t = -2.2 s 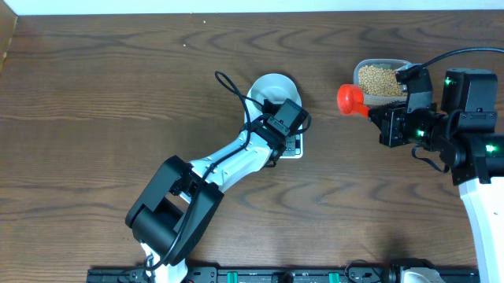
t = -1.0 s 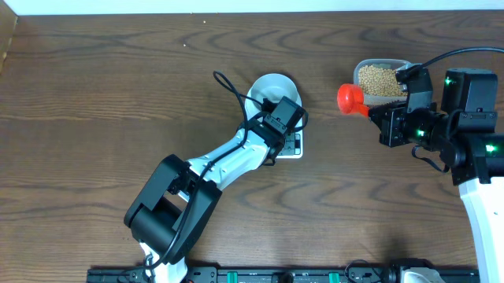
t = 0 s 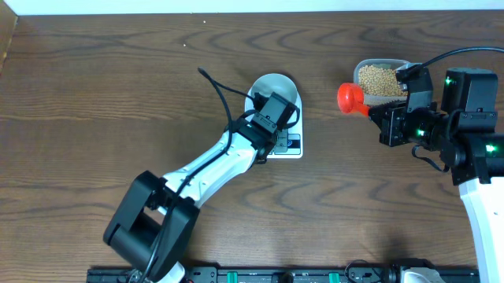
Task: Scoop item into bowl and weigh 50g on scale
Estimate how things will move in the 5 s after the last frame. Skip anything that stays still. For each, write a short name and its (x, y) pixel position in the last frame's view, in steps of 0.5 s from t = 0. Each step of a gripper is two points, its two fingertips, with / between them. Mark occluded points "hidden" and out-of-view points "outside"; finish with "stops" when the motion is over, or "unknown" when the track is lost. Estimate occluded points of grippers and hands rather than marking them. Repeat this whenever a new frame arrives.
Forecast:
red plastic scoop: (354, 100) (354, 100) (354, 100) (354, 100) (354, 101) (354, 101) (354, 98) (357, 95) (361, 84) (369, 75) (373, 74)
robot's left gripper: (270, 135)/(271, 135) (270, 139)/(271, 140) (278, 140)/(279, 140) (277, 139)/(278, 139) (278, 140)/(280, 140) (278, 136)/(279, 136) (279, 132)/(280, 132) (273, 128)/(274, 128) (224, 88)/(225, 88) (189, 60)/(190, 59) (195, 61)/(196, 61)
robot's right gripper: (371, 111)/(371, 111) (371, 112)/(371, 112) (371, 112)/(371, 112) (371, 112)/(371, 112) (371, 113)/(371, 113) (371, 112)/(371, 112) (371, 110)/(371, 110) (372, 108)/(372, 108) (375, 99)/(375, 99) (383, 89)/(383, 89) (386, 89)/(386, 89)

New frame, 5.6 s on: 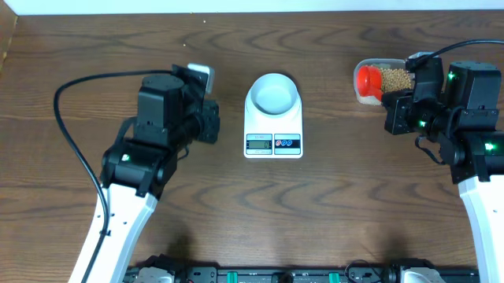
red plastic scoop: (370, 83) (368, 85) (368, 85) (368, 85) (368, 85) (368, 85) (368, 85) (368, 86) (369, 89) (373, 91) (388, 87)
robot's left gripper: (213, 103)/(215, 103) (220, 110)/(222, 110) (221, 115)/(222, 116) (221, 115)/(235, 123) (212, 110)/(244, 131) stops
robot's right gripper: (383, 97)/(383, 97) (382, 99)/(382, 99) (381, 99)/(381, 99) (381, 99)/(381, 99) (382, 98)/(382, 98) (382, 99)/(382, 99) (381, 99)/(381, 99) (381, 99)/(381, 99) (379, 101)/(379, 101) (386, 104)/(386, 104) (409, 77)/(409, 77)

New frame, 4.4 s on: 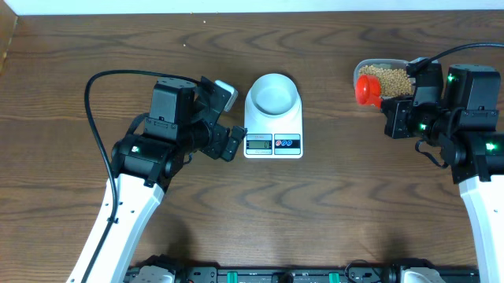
red plastic scoop: (370, 92) (385, 88) (400, 83) (416, 78) (413, 74) (400, 76) (392, 81) (389, 82) (389, 82) (393, 79) (398, 76)
robot's right gripper: (384, 104)/(384, 104) (408, 79)/(408, 79) (411, 93)/(411, 93) (428, 98)/(428, 98) (414, 78)/(414, 78) (404, 86)/(404, 86) (389, 90)/(389, 90) (403, 94)/(403, 94) (394, 97)/(394, 97) (398, 96)/(398, 96) (413, 91)/(413, 91)

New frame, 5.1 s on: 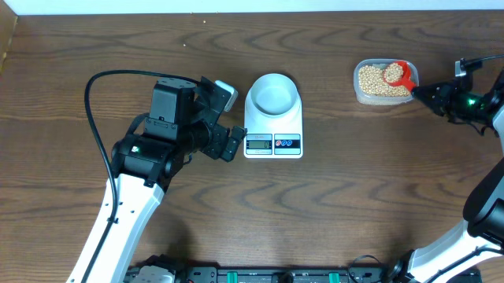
red plastic scoop: (399, 75) (395, 68) (391, 61) (338, 63) (295, 70) (277, 90) (280, 85) (283, 85) (281, 84) (280, 83) (280, 80)
robot's right gripper: (414, 90)/(414, 90) (415, 86)/(415, 86) (407, 81)/(407, 81) (359, 71)/(359, 71) (311, 82)/(311, 82) (297, 98)/(297, 98) (298, 92)/(298, 92) (298, 93)/(298, 93) (295, 91)/(295, 91) (296, 90)/(296, 90) (292, 94)/(292, 94)

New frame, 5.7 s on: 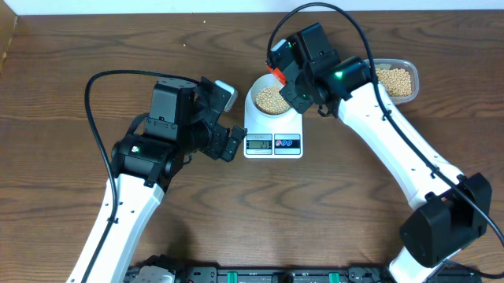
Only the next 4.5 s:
red plastic scoop: (279, 73) (284, 68) (354, 57) (394, 67) (393, 76) (392, 76) (394, 73) (395, 70) (367, 64) (339, 59)
robot's right gripper: (294, 86)/(294, 86) (302, 79)/(302, 79) (371, 69)/(371, 69) (408, 79)/(408, 79) (402, 86)/(402, 86) (387, 87)/(387, 87) (408, 88)/(408, 88) (413, 82)/(413, 82) (403, 72)/(403, 72) (363, 71)/(363, 71)

